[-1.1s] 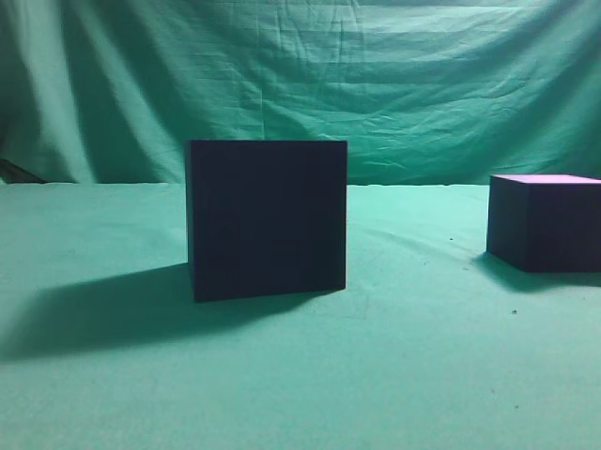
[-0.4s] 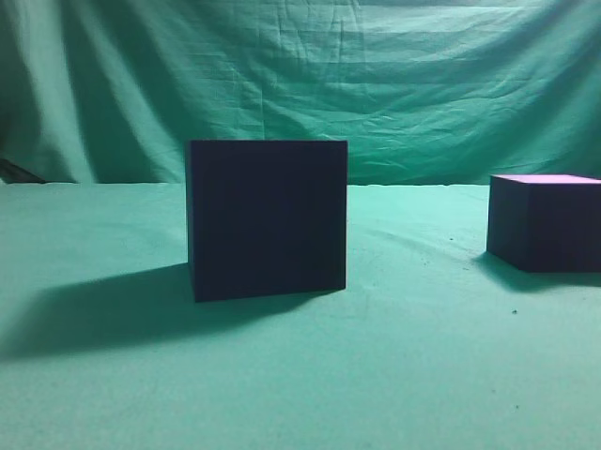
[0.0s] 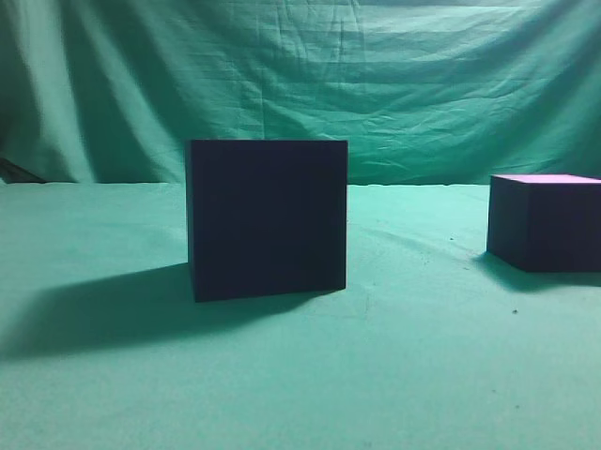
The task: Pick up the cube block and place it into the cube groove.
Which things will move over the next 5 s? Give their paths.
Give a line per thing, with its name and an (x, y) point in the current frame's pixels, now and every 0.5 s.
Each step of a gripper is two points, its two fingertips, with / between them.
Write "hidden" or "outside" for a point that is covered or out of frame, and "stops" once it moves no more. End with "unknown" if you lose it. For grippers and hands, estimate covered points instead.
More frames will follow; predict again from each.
small purple cube: (548, 222) (548, 222) (548, 222) (548, 222) (548, 222) (429, 139) (309, 56) (252, 84) (261, 92) (303, 110) (314, 116)
large dark box with cube groove: (267, 219) (267, 219) (267, 219) (267, 219) (267, 219) (267, 219) (267, 219) (267, 219) (272, 220) (301, 223) (310, 224)
robot gripper: outside outside outside outside (485, 199)/(592, 197) (369, 115)/(480, 121) (253, 31)/(369, 45) (196, 63)/(310, 76) (204, 75)/(321, 82) (243, 102)/(362, 99) (257, 90)/(367, 89)

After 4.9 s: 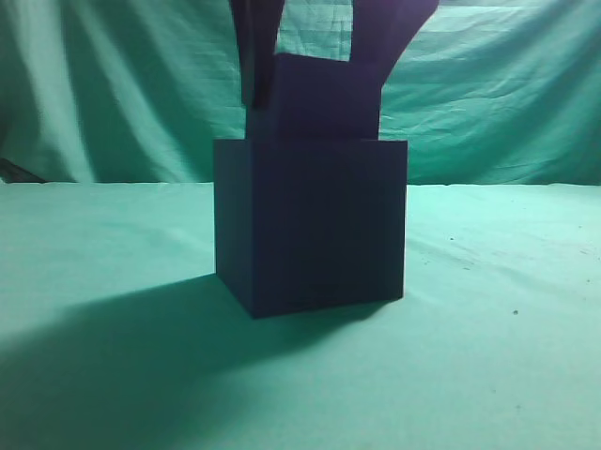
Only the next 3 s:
robot gripper: (254, 107)/(370, 103) (273, 8)/(353, 20) outside outside outside outside outside

